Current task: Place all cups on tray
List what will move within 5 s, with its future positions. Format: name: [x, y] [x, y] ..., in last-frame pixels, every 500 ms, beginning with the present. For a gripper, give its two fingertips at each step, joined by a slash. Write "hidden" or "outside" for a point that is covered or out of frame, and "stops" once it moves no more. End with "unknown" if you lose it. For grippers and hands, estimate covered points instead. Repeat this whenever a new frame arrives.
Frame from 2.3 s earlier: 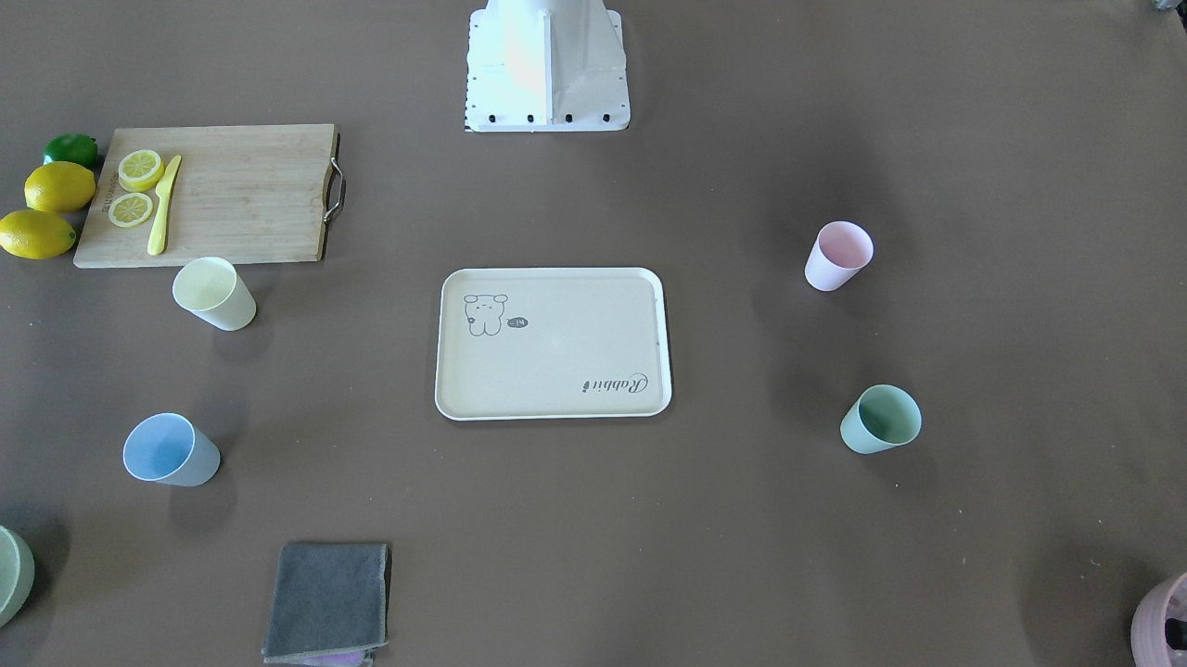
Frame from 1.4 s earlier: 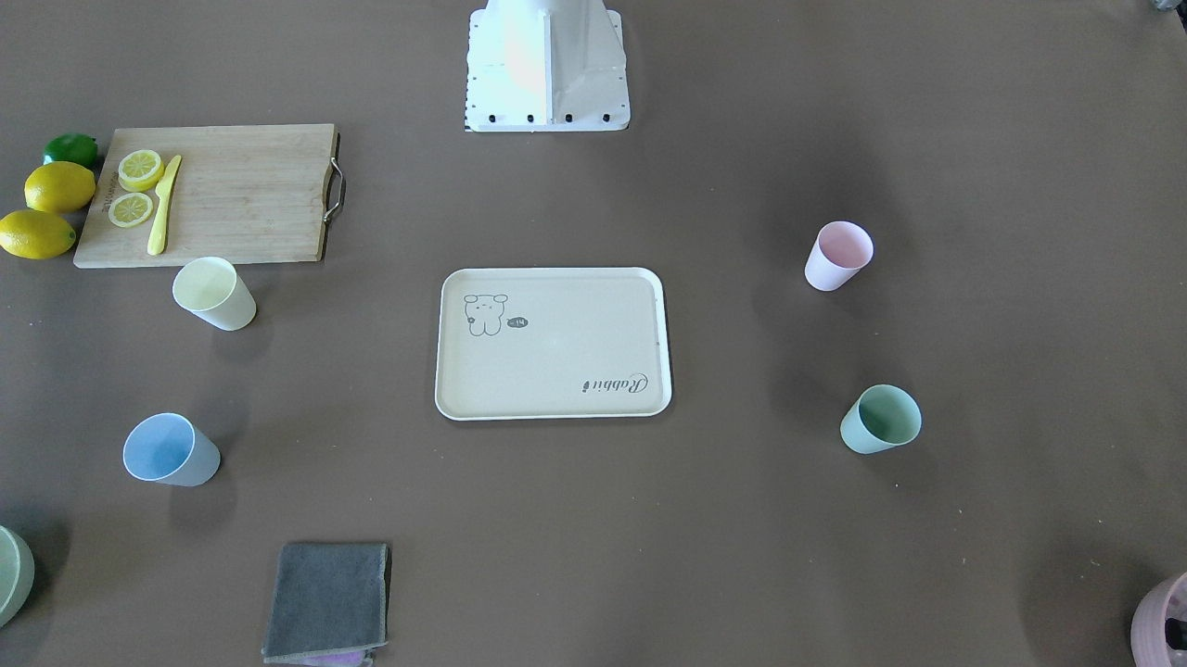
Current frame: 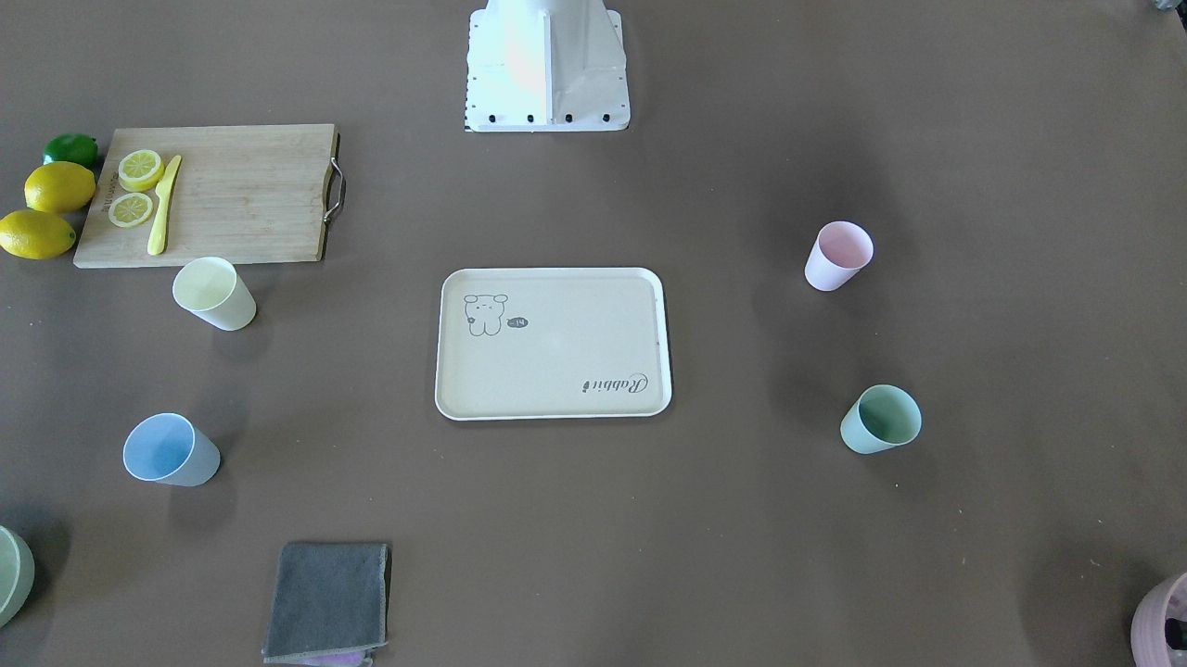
cream cup: [213, 295] [213, 295] [213, 295] [213, 295] [213, 295] [278, 294] [339, 292] [391, 289] [442, 285] [471, 283] [471, 283]
pink cup: [838, 256] [838, 256] [838, 256] [838, 256] [838, 256] [838, 256] [829, 257] [794, 262] [760, 266] [694, 272] [636, 281]
robot's left gripper: outside outside/[1148, 248] [1113, 269]/[1048, 267] [1081, 275]/[1016, 275] [1068, 275]/[1004, 275] [969, 267]/[913, 270] [909, 259]/[856, 259] [866, 257]/[833, 258] [818, 264]/[816, 264] [712, 274]/[710, 274] [641, 279]/[639, 279]
robot's right gripper: outside [1, 290]/outside [132, 274]/[61, 295] [191, 282]/[126, 300] [198, 303]/[168, 310] [239, 304]/[237, 304] [336, 297]/[334, 297] [402, 298]/[401, 298] [433, 289]/[431, 290] [463, 283]/[432, 288] [375, 313]/[306, 323]

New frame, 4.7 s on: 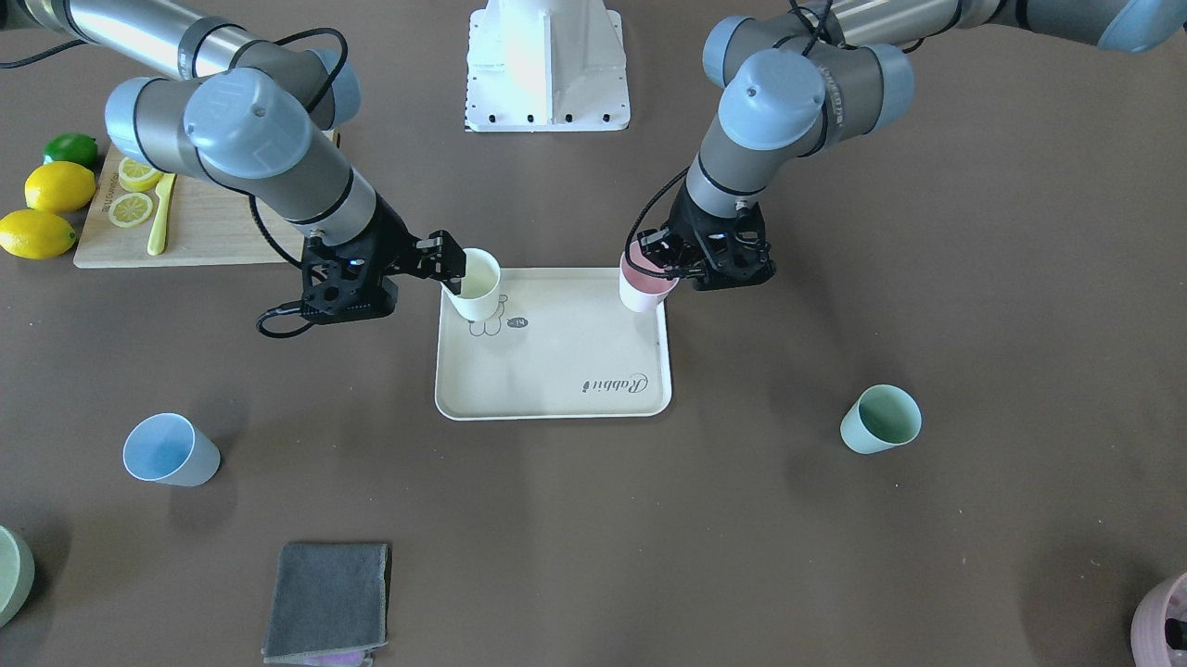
pink cup: [647, 276] [627, 285] [606, 295] stops
blue cup: [171, 450] [171, 450] [171, 450] [174, 450] [177, 450] [196, 445] [306, 407] [416, 368] [495, 341] stops
green cup: [881, 419] [881, 419] [881, 419] [881, 419] [881, 419] [881, 419] [881, 419] [881, 419] [874, 420] [849, 422] [825, 425]
robot's left gripper: [669, 277]/[667, 277] [633, 286]/[631, 286] [626, 299]/[617, 300] [663, 304]/[601, 311] [708, 327]/[641, 334] [801, 324]/[730, 328] [946, 346]/[871, 344] [971, 385]/[898, 386] [953, 418]/[889, 421] [925, 427]/[900, 429] [868, 425]/[866, 425]
robot's right gripper: [455, 289]/[399, 297] [294, 340]/[223, 352] [181, 400]/[104, 411] [148, 440]/[71, 446] [140, 449]/[103, 450] [161, 449]/[158, 449] [325, 407]/[323, 407] [448, 345]/[446, 345] [476, 334]/[468, 334] [495, 318]/[443, 320] [457, 319]/[382, 320]

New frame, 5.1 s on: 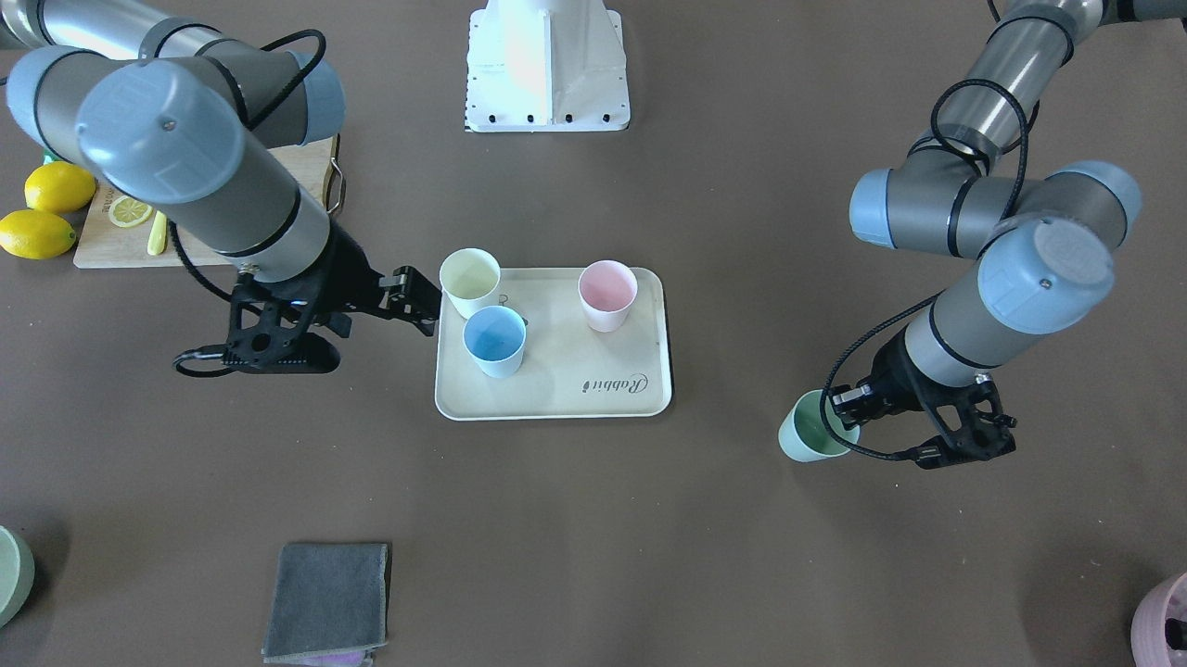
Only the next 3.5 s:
green cup: [818, 426] [731, 403] [644, 381] [619, 374] stops
robot's left gripper: [843, 426]/[841, 426] [717, 401]/[715, 401] [641, 371]/[638, 372] [708, 356]/[655, 365] [932, 352]/[856, 350] [1183, 336]/[1096, 325] outside outside
robot's right gripper: [423, 329]/[346, 332] [229, 363]/[145, 375] [132, 362]/[46, 377] [63, 346]/outside outside outside outside outside

